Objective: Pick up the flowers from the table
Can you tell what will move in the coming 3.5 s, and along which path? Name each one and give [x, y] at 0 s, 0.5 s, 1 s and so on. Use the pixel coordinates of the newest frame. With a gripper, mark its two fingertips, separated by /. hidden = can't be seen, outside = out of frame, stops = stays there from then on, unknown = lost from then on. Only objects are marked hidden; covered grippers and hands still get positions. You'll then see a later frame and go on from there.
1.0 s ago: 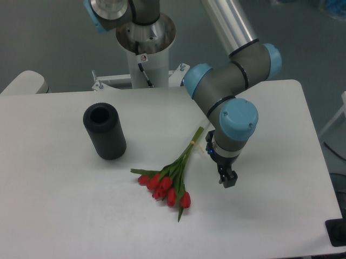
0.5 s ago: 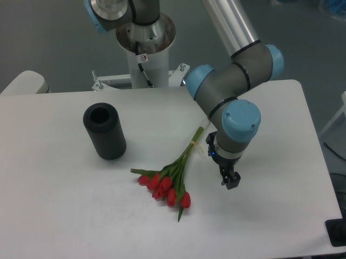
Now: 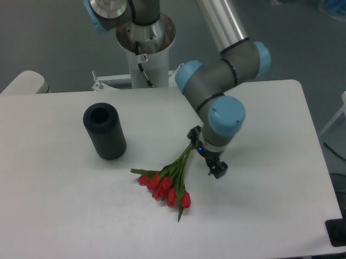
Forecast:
bunch of red tulips: [170, 178] [170, 178] [170, 178] [172, 179] [174, 181] [179, 185] [190, 197] [205, 205]
gripper: [211, 172]/[195, 148] [196, 165]/[176, 146] [191, 170]/[171, 152] [190, 171]/[173, 156] [185, 167]/[180, 163] [190, 171]/[187, 168] [202, 181]/[200, 179] [221, 190]/[218, 188]

